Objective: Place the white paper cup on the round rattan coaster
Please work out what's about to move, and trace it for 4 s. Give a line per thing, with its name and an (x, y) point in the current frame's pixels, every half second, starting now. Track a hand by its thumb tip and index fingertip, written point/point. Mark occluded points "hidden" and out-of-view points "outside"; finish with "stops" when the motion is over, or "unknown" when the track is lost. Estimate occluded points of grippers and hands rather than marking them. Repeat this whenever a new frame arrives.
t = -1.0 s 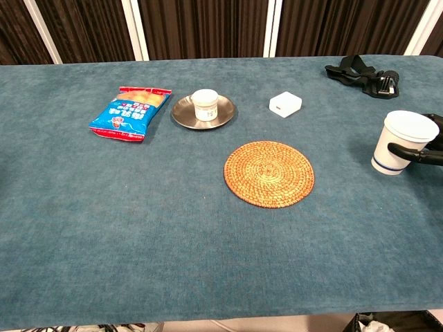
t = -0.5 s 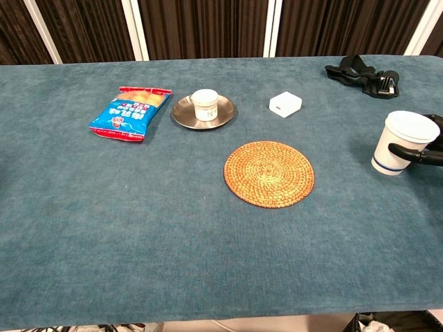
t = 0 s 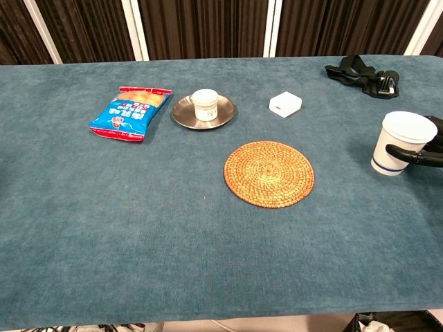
white paper cup: (401, 142) (400, 140) (376, 120) (289, 118) (271, 138) (267, 146) stops
five-fingered robot hand: (388, 148)/(409, 122) (386, 145)/(408, 118) (363, 128)/(382, 95) (278, 126)/(290, 91) (260, 147)/(271, 111) (255, 161)/(262, 116) (277, 160)/(284, 98) (307, 148)/(312, 80) outside

